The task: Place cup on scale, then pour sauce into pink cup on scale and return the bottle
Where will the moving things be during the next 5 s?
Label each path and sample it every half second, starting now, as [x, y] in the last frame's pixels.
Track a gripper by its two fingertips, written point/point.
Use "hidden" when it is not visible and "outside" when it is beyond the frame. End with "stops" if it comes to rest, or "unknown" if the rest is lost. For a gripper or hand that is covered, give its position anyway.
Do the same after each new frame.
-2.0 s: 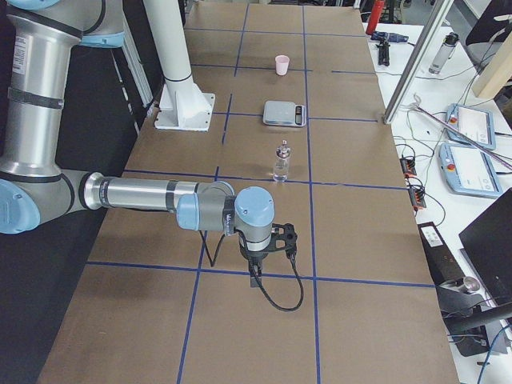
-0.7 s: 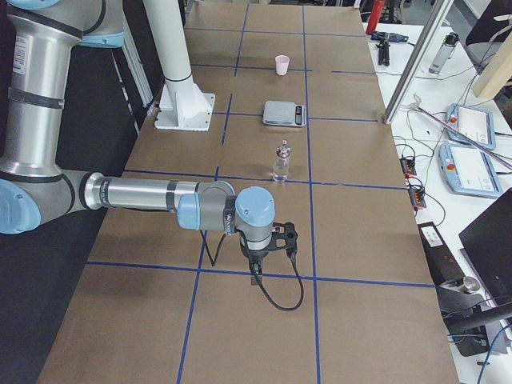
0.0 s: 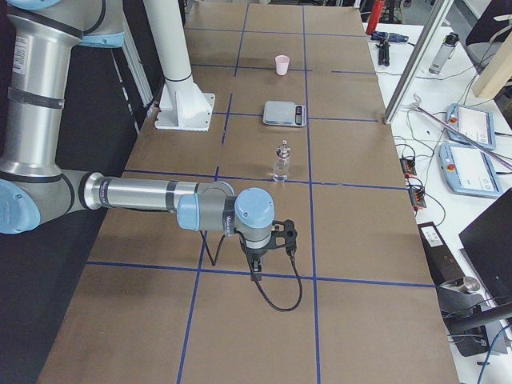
pink cup: [282, 65] [282, 65] [282, 65] [282, 65] [282, 65] [281, 64] [281, 63] [283, 68] [289, 85] [294, 99] [292, 102]
right gripper: outside outside outside [290, 43]/[290, 38] [284, 54]/[284, 50] [280, 59]/[280, 55] [281, 57]/[281, 54] [283, 62]/[283, 59] [289, 77]/[289, 75] [294, 91]/[294, 88] [292, 94]/[292, 91]

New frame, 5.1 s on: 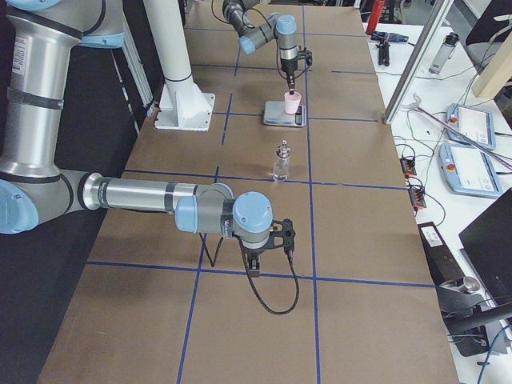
left gripper: [254, 277]/[254, 271] [254, 277]/[254, 271] [254, 277]/[254, 271] [255, 276]/[255, 270] [264, 270]/[264, 265] [273, 265]/[273, 259] [282, 256]/[282, 250] [289, 234]/[289, 229] [283, 196]/[284, 190] [280, 163]/[281, 158] [288, 167]/[290, 162]
right gripper: [292, 95]/[292, 92] [290, 96]/[290, 93] [287, 96]/[287, 93] [286, 91]/[286, 88] [287, 81]/[287, 77] [287, 71]/[287, 66] [293, 52]/[293, 46] [307, 14]/[307, 10] outside outside outside

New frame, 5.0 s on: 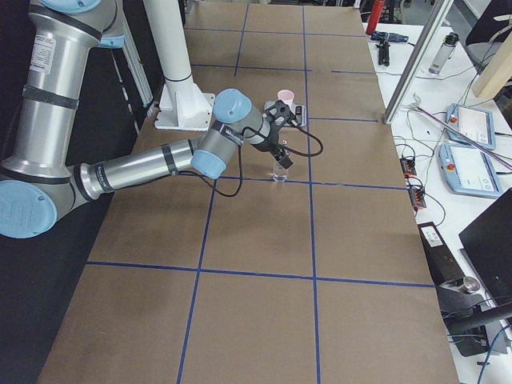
left gripper: [288, 167]/[290, 162] [304, 188]/[306, 182] [307, 200]/[310, 194] [299, 195]/[302, 188] [292, 190]/[294, 182] [283, 184]/[287, 175] [276, 175]/[282, 166] [273, 162]/[280, 155] [270, 153]/[278, 147] [268, 159]/[274, 145] [265, 164]/[270, 143]

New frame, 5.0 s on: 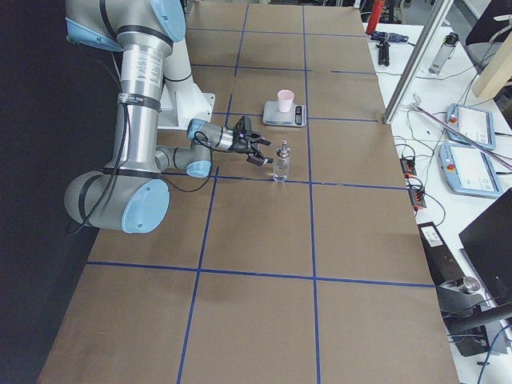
clear glass sauce bottle: [282, 163] [282, 163] [282, 163] [282, 163] [283, 164] [284, 165] [284, 165] [285, 165] [286, 156] [286, 146] [287, 135]
left gripper: [265, 164]/[270, 143] [266, 169]/[271, 149] [266, 175]/[272, 154] [268, 179]/[274, 158] [274, 178]/[279, 157] [279, 177]/[284, 156] [283, 178]/[287, 158] [285, 179]/[288, 160] [287, 170]/[289, 152] [289, 159]/[291, 143] [291, 149]/[292, 133]

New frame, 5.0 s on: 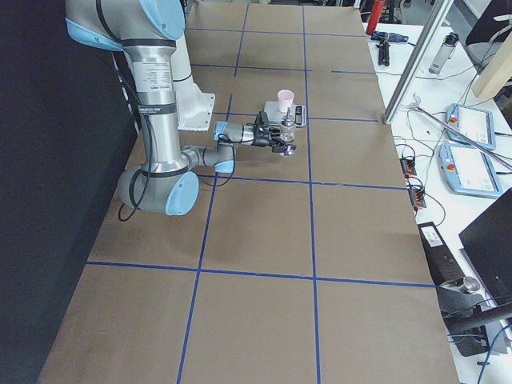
clear glass sauce bottle: [287, 135] [289, 128] [290, 118] [291, 107] [292, 97] stops
left gripper: [291, 149]/[292, 133] [293, 142]/[293, 127] [295, 131]/[294, 118] [296, 120]/[294, 108] [298, 109]/[294, 99] [299, 105]/[293, 101] [300, 101]/[292, 103] [302, 97]/[291, 104] [302, 93]/[290, 103] [302, 90]/[291, 105] [302, 87]/[291, 106]

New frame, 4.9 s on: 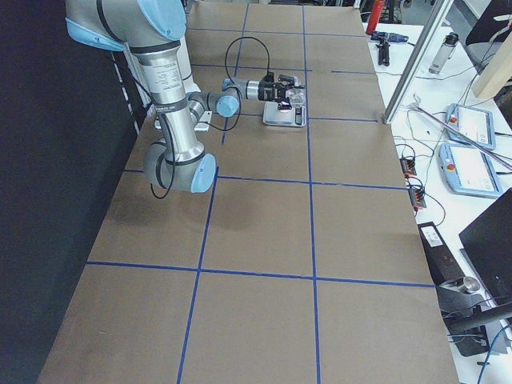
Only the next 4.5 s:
clear glass sauce bottle: [295, 94] [295, 96] [295, 97] [295, 98] [289, 98] [284, 98] [280, 98] [276, 97] [276, 96] [274, 111]
left gripper: [302, 87]/[291, 106] [302, 88]/[291, 107] [302, 89]/[291, 108] [302, 90]/[291, 108] [297, 96]/[288, 106] [292, 101]/[285, 103] [288, 106]/[283, 101] [284, 108]/[281, 102] [282, 110]/[281, 101] [279, 125]/[279, 111]

